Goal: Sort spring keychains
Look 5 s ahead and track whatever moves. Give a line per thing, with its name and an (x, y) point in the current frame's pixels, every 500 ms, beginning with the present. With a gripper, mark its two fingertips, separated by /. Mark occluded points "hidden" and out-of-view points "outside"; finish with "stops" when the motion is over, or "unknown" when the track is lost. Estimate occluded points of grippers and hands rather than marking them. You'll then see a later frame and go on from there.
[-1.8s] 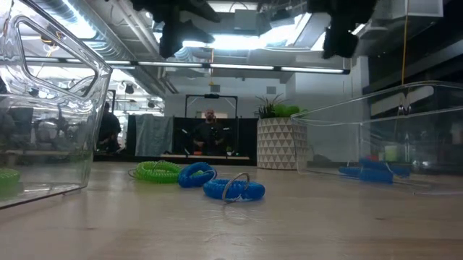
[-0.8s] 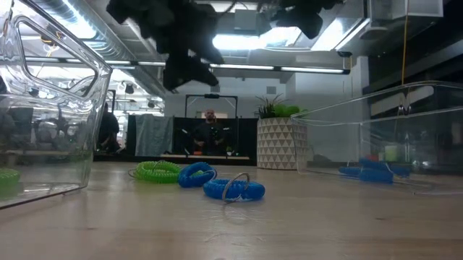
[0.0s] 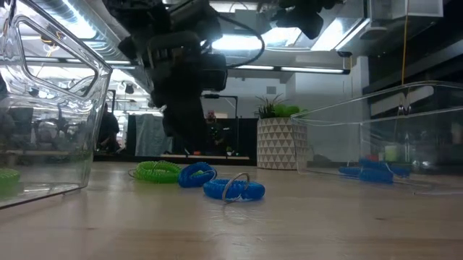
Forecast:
green spring keychain: (185, 173) (192, 171) (194, 171) (189, 173) (187, 174) (187, 174) (187, 174) (187, 174) (187, 174) (184, 169) (180, 157)
green spring keychain: (157, 171) (156, 171) (152, 171) (147, 171) stops
green spring keychain: (158, 176) (156, 176) (152, 176) (147, 176) stops
blue spring keychain: (197, 175) (190, 179) (190, 180) stops
robot's left gripper: (201, 149)/(202, 136) (194, 177)/(192, 168) (193, 178)/(193, 171) (189, 174)/(189, 174) (189, 165)/(189, 165) (183, 161)/(183, 161) (182, 164)/(183, 159) (187, 165)/(189, 161) (183, 177)/(186, 174) (174, 180)/(176, 180) (166, 175)/(167, 175)

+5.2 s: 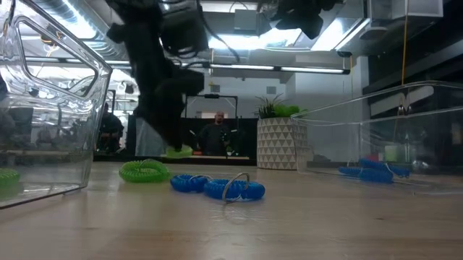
green spring keychain: (179, 152) (189, 82) (192, 39) hidden hidden hidden hidden hidden hidden hidden hidden
robot's left gripper: (175, 149)/(176, 149) (187, 80)/(188, 80) (184, 42)/(185, 42) (195, 8)/(195, 7) outside outside outside outside outside outside (138, 44)/(132, 23)

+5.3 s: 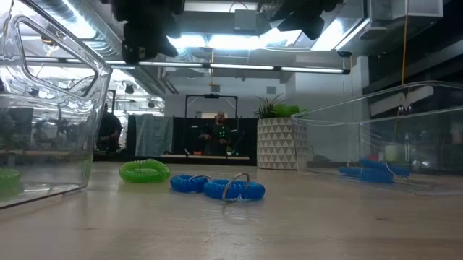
robot's left gripper: (173, 53)/(174, 39) (174, 87)/(177, 77) (157, 147)/(160, 140) (152, 153)/(152, 148) (133, 162)/(130, 159) (134, 168)/(131, 165) (137, 162)/(137, 157) (152, 158)/(157, 155) (150, 159)/(153, 157) (136, 165)/(141, 164) (144, 170)/(150, 169)
robot's right gripper: (280, 13)/(278, 29) (294, 28)/(290, 42) (301, 35)/(297, 48) stops

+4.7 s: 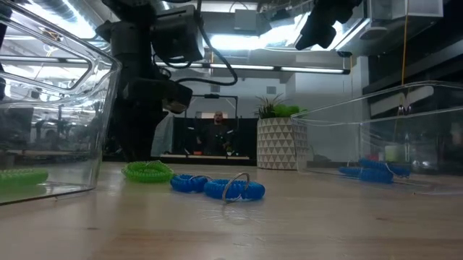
green spring keychain: (148, 171) (150, 171) (152, 171) (151, 170) (174, 136) (197, 82) (221, 28) hidden hidden hidden hidden
robot's left gripper: (135, 167)/(141, 166) (140, 180)/(145, 181) (138, 182)/(141, 184) (145, 175)/(146, 175) (168, 135)/(169, 134) (192, 81)/(192, 81) (223, 32)/(223, 32) outside outside outside outside

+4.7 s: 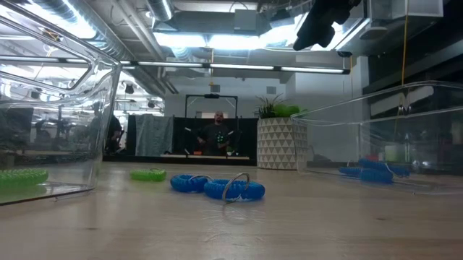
robot's left gripper: outside outside outside outside outside outside outside (196, 55)/(200, 43) (190, 75)/(195, 67) (214, 51)/(219, 41) (217, 39)/(221, 28)
robot's right gripper: (298, 38)/(295, 49) (298, 38)/(295, 49) (298, 38)/(294, 49) (299, 38)/(294, 49) (299, 38)/(294, 49) (299, 38)/(294, 49) (299, 38)/(294, 49) (298, 37)/(293, 48) (297, 37)/(292, 47) (299, 28)/(296, 44) (297, 10)/(293, 34)

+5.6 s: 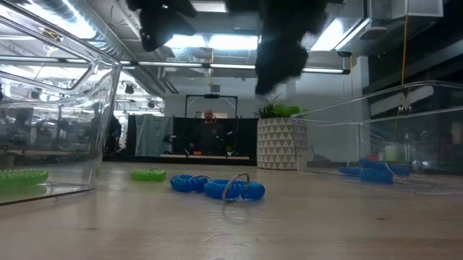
blue spring keychain: (234, 189) (234, 189) (237, 188) (238, 179) (218, 103) hidden hidden hidden hidden hidden (349, 74)
robot's left gripper: (194, 32)/(194, 16) (152, 9)/outside outside (139, 5)/outside (138, 9)/outside (137, 11)/outside (138, 18)/(137, 6) (140, 21)/(141, 9) (143, 30)/(145, 20) (147, 47)/(150, 38) (147, 53)/(151, 46)
robot's right gripper: (259, 64)/(257, 86) (251, 151)/(257, 160) (243, 196)/(250, 194) (249, 196)/(251, 195) (229, 125)/(229, 125) outside outside outside outside (309, 16)/(308, 17) (343, 77)/(343, 78)

